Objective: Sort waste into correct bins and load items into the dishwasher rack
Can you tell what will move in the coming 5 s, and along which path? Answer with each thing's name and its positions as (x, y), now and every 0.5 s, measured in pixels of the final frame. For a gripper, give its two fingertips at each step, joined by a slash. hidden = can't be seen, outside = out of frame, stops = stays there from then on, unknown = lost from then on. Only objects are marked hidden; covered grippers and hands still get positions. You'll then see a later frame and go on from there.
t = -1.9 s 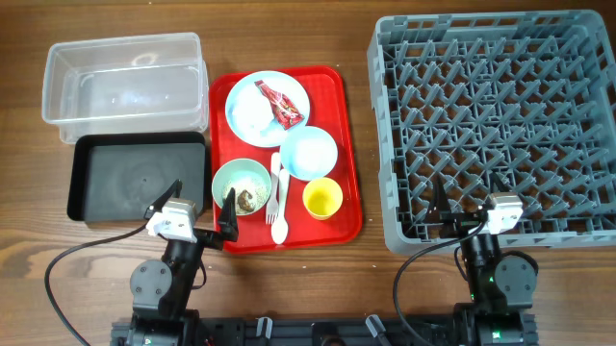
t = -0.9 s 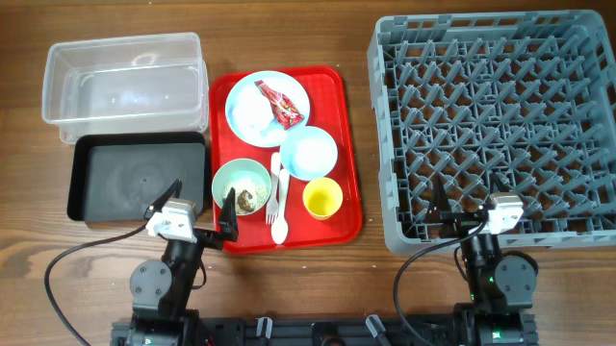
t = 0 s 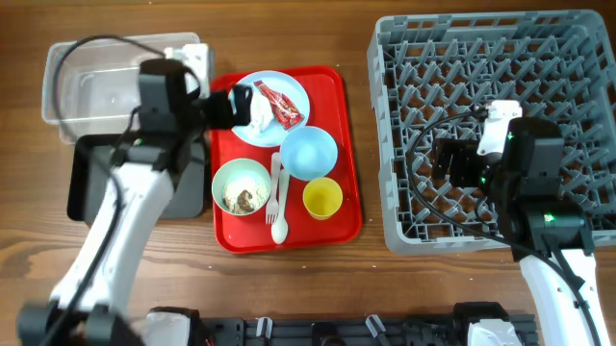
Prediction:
crumpled white napkin: (253, 111) (253, 111) hidden (147, 104) hidden (147, 104) stops
red wrapper: (280, 104) (280, 104) (280, 104) (286, 104) (221, 74) (179, 77) (181, 93) stops
green bowl: (242, 186) (242, 186) (242, 186) (242, 186) (242, 186) (242, 186) (242, 186) (228, 185) (166, 156) (161, 145) (178, 139)
rice and food scraps: (244, 196) (244, 196) (244, 196) (244, 196) (244, 196) (244, 196) (244, 196) (230, 195) (164, 169) (162, 182) (162, 179)
robot's left gripper: (202, 93)/(249, 94) (262, 116)/(262, 116) (152, 72)/(190, 61) (267, 104)/(293, 98) (262, 95)/(262, 95) (147, 104)/(178, 85) (256, 186)/(288, 185) (263, 188)/(263, 188) (178, 139)/(178, 139) (144, 129)/(144, 129) (158, 125)/(158, 125)

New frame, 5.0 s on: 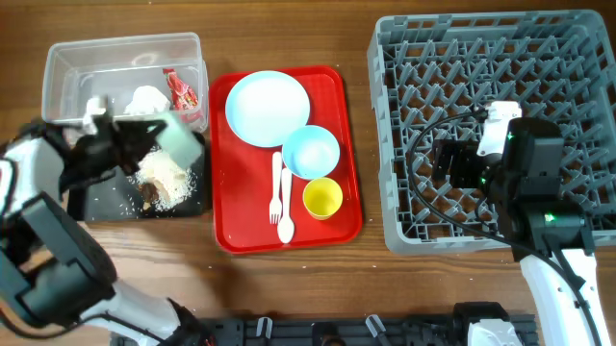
green bowl: (178, 139) (274, 109) (280, 104) stops
yellow cup: (322, 198) (322, 198) (322, 198) (320, 140) (347, 121) (374, 127) (447, 137) (466, 164) (478, 181) stops
light blue bowl: (311, 153) (311, 153) (311, 153) (311, 153) (311, 153) (311, 153) (311, 153) (311, 153) (311, 153) (326, 124) (391, 52)
robot's left gripper: (158, 125)/(158, 125) (295, 99)/(297, 99) (285, 142)/(306, 145) (303, 196)/(303, 196) (337, 116)/(337, 116) (357, 131)/(358, 130) (210, 126)/(244, 113) (202, 125)/(238, 112) (175, 158)/(220, 136) (157, 161)/(199, 132) (157, 158)/(199, 129)
robot's right gripper: (435, 144)/(488, 144) (435, 144)/(488, 144) (435, 144)/(488, 144) (436, 141)/(488, 141) (368, 148)/(381, 122) (372, 138)/(373, 122) (450, 143)/(480, 148) (473, 173)/(504, 184) (396, 105)/(436, 100) (335, 162)/(339, 161) (459, 1)/(459, 1)

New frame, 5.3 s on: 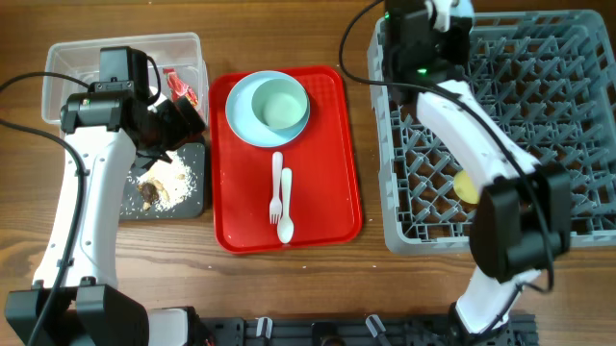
green bowl: (280, 104) (280, 104) (280, 104) (280, 104) (329, 65) (443, 47) (492, 58) (465, 67) (448, 73) stops
light blue bowl: (454, 10) (439, 38) (405, 67) (400, 82) stops
robot's left gripper: (157, 156)/(199, 127) (157, 156)/(199, 128) (157, 155)/(199, 126) (151, 160)/(194, 131) (151, 158)/(194, 130) (150, 155)/(193, 127) (150, 155)/(193, 127) (150, 155)/(193, 127) (150, 161)/(194, 133) (130, 171)/(173, 141) (130, 171)/(173, 141)
robot's right gripper: (470, 21)/(471, 21) (453, 43)/(454, 43) (393, 88)/(422, 78) (285, 100)/(309, 95) (314, 101)/(314, 101) (536, 25)/(536, 25) (499, 48)/(499, 47) (460, 59)/(472, 52) (385, 81)/(418, 71) (269, 223)/(303, 220) (282, 225)/(297, 224)

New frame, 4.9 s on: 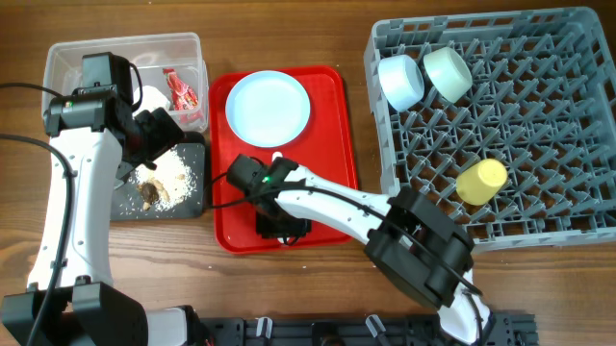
white plastic spoon: (286, 207) hidden (407, 156) hidden hidden (402, 160) (402, 160) hidden hidden hidden (402, 160)
white plastic fork: (276, 188) (285, 173) (286, 172) (286, 172) (290, 176) (347, 150) (399, 143) hidden hidden hidden (405, 160)
light blue plate: (268, 109) (266, 107) (266, 107) (266, 107) (267, 107) (268, 107) (268, 107) (268, 107) (268, 107) (305, 95) (385, 69)
robot's right gripper: (276, 232)/(292, 231) (330, 186)/(345, 185) (394, 173)/(420, 169) (294, 142)/(324, 130) (282, 180)/(290, 177) (329, 161)/(331, 160) (407, 159)/(420, 158) (336, 76)/(361, 73) (300, 69)/(324, 66) (307, 120)/(309, 120) (436, 67)/(436, 67)

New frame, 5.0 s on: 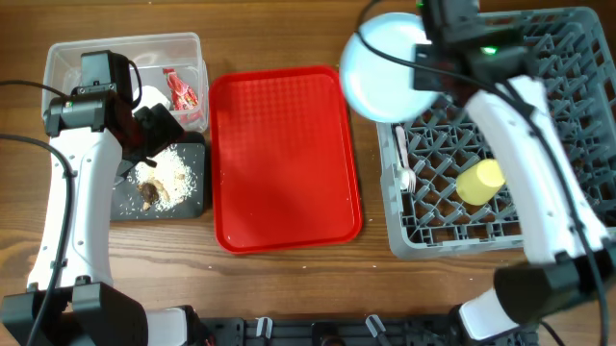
light blue plate: (391, 67) (452, 120) (438, 125) (444, 129) stops
robot's left gripper: (130, 167)/(173, 136) (130, 167)/(173, 136) (130, 167)/(173, 136) (165, 136)/(210, 115) (186, 193)/(235, 180) (170, 206)/(222, 200) (170, 206)/(222, 200) (170, 206)/(222, 200) (170, 206)/(222, 200) (157, 203)/(208, 193) (161, 185)/(206, 179)
robot's right gripper: (452, 69)/(453, 69) (515, 118)/(516, 118) (466, 125)/(467, 125) (395, 88)/(447, 92) (376, 141)/(426, 138) (407, 176)/(461, 173) (434, 154)/(489, 156) (438, 175)/(489, 173) stops

